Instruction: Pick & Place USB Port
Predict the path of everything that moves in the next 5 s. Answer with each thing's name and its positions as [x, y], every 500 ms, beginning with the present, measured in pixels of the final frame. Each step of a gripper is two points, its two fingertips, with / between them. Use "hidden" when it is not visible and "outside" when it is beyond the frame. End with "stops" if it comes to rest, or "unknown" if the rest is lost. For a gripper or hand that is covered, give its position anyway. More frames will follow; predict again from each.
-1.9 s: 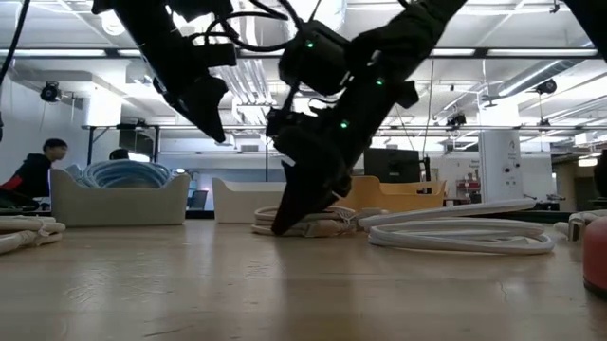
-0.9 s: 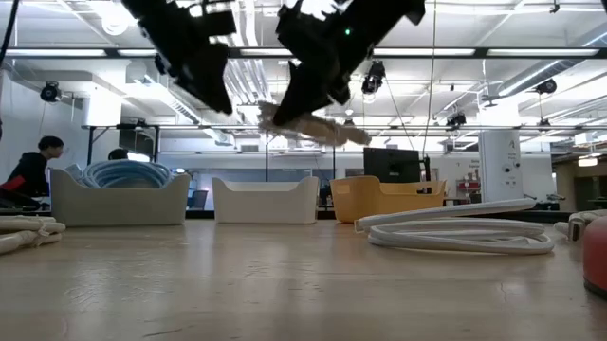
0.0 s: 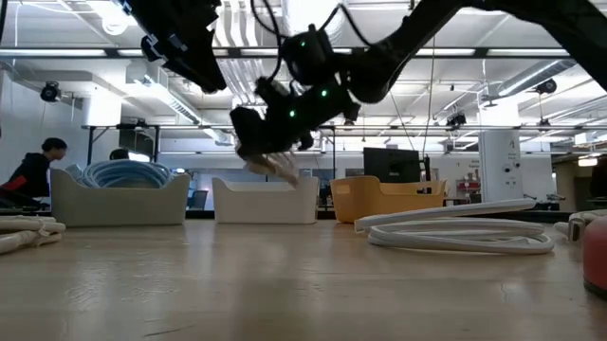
beige coiled cable: [270, 166] [268, 180] [269, 187] stops
beige coiled cable: [13, 234] [13, 234] [13, 234] [13, 234] [13, 234] [13, 234] [13, 234] [36, 232] [124, 187] [228, 122] [267, 140]
robot's left gripper: [211, 78]/[221, 76] [211, 79]/[221, 77] [211, 79]/[222, 77] [211, 80]/[222, 77] [179, 122]/[182, 110] [29, 177]/[31, 148] [19, 214]/[27, 194] [34, 242]/[38, 233] [133, 190]/[133, 187] [257, 85]/[258, 84] [278, 119]/[280, 119]
robot's right gripper: [240, 151]/[242, 151] [231, 166]/[233, 167] [243, 180]/[252, 179] [245, 148]/[256, 147] [290, 89]/[296, 91] [339, 96]/[344, 100] [348, 103]/[353, 107] stops

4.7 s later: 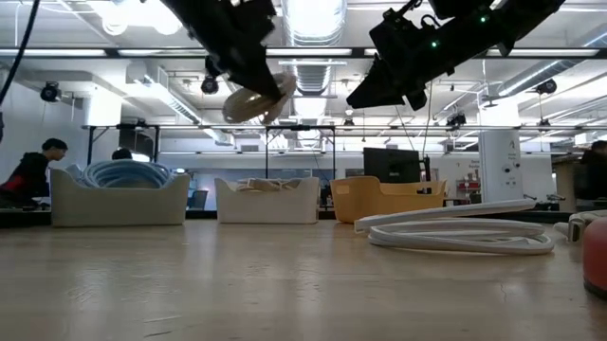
beige coiled cable: [268, 190] [268, 190] [268, 192] [265, 193] [261, 194] [260, 194] [259, 194] [253, 194] stops
beige coiled cable: [259, 99] [272, 167] [267, 177] [261, 178] [255, 180] [255, 180] [257, 177] [247, 180] stops
white plastic bin: [267, 201] [267, 201] [267, 201] [264, 201] [260, 201] [259, 201] [258, 201] stops
robot's left gripper: [275, 85]/[276, 85] [293, 149]/[295, 148] [288, 160]/[291, 157] [280, 164]/[283, 162] [282, 162]/[287, 159] [273, 173]/[279, 170] [279, 162]/[284, 159] [262, 168]/[270, 167] [262, 142]/[273, 137] [261, 117]/[271, 110] [255, 125]/[263, 117]
robot's right gripper: [348, 103]/[351, 105] [349, 103]/[351, 106] [349, 104]/[351, 106] [349, 104]/[352, 106] [349, 104]/[352, 106] [349, 104]/[352, 106] [349, 104]/[352, 106] [349, 104]/[352, 106] [356, 117]/[357, 119] [363, 121]/[363, 125] [407, 153]/[405, 160]

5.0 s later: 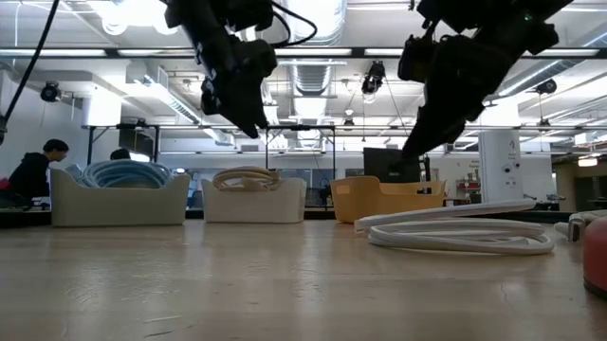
white coiled cable: [455, 228] [454, 225] [447, 209] [398, 120] [378, 102] [381, 167] [387, 188] stops
robot's left gripper: [255, 125]/[263, 117] [261, 111]/[266, 100] [260, 110]/[266, 101] [261, 110]/[267, 100] [262, 109]/[269, 100] [263, 109]/[269, 100] [263, 109]/[269, 100] [261, 109]/[266, 99] [246, 130]/[250, 120] [149, 124]/[135, 97] outside
robot's right gripper: [407, 153]/[405, 160] [430, 218]/[425, 220] [425, 237]/[424, 236] [392, 127]/[393, 128] [389, 95]/[392, 94] [394, 148]/[397, 146] [394, 170]/[401, 164] [391, 161]/[402, 153] [366, 168]/[377, 163] [353, 145]/[362, 143] [350, 150]/[360, 150]

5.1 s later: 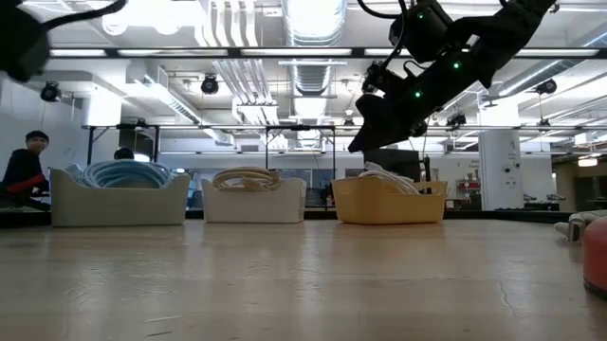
white coiled cable: hidden hidden hidden [65, 202] [169, 155] [273, 107] [282, 102] [289, 96] [293, 100] [296, 107] [303, 122]
robot's left gripper: outside outside outside [118, 166]/[120, 167] [231, 84]/[236, 85] [246, 80]/[251, 81] [250, 76]/[256, 76] [252, 73]/[258, 73] [255, 81]/[262, 81] [256, 84]/[263, 84] [260, 106]/[269, 107]
robot's right gripper: [350, 150]/[360, 149] [350, 150]/[360, 150] [348, 150]/[357, 150] [320, 100]/[323, 112] [313, 74]/[316, 89] [314, 81]/[318, 94] [312, 63]/[313, 79] [313, 76]/[316, 83] [317, 90]/[318, 91] [320, 95]/[320, 96] [321, 99]/[321, 100]

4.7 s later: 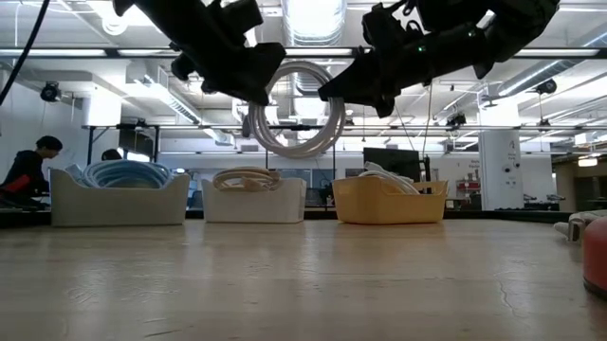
white coiled cable: [297, 110] [308, 130] [344, 124] [373, 133] [377, 164] [373, 175] [376, 182] [380, 185] stops
robot's left gripper: [258, 87]/[264, 88] [256, 110]/[270, 111] stops
robot's right gripper: [320, 96]/[320, 97] [323, 106]/[324, 107] [345, 86]/[346, 87] [383, 107]/[383, 108] [395, 157]/[395, 157] [382, 154]/[383, 154] [387, 181]/[391, 182] [403, 153]/[408, 154] [450, 136]/[449, 143] [517, 123]/[504, 138] [605, 196]/[589, 200]

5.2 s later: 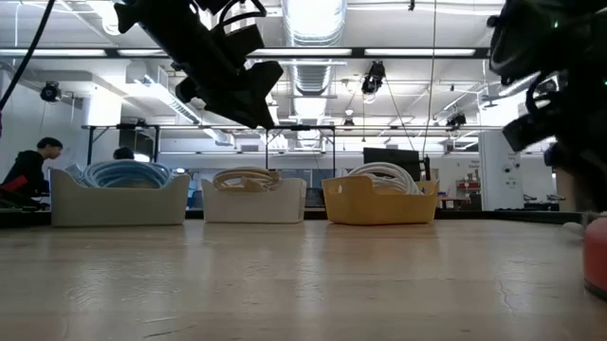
beige coiled cable: [602, 228] [602, 228] [602, 228] [587, 227] [556, 213] [458, 150] [357, 97] [325, 94] [299, 121] [272, 149] [251, 171]
robot's left gripper: [255, 113]/[270, 113] [255, 112]/[270, 113] [255, 113]/[270, 113] [255, 113]/[270, 113] [255, 113]/[270, 113] [254, 109]/[268, 112] [262, 132]/[263, 132] [245, 157]/[245, 157] [235, 111]/[235, 111] [213, 94]/[213, 94] [207, 109]/[207, 109]
robot's right gripper: outside outside outside outside [578, 226]/[576, 226] [437, 147]/[437, 147] [369, 89]/[371, 89] [349, 89]/[351, 89] [300, 107]/[302, 108] [280, 153]/[282, 153] [271, 175]/[274, 174]

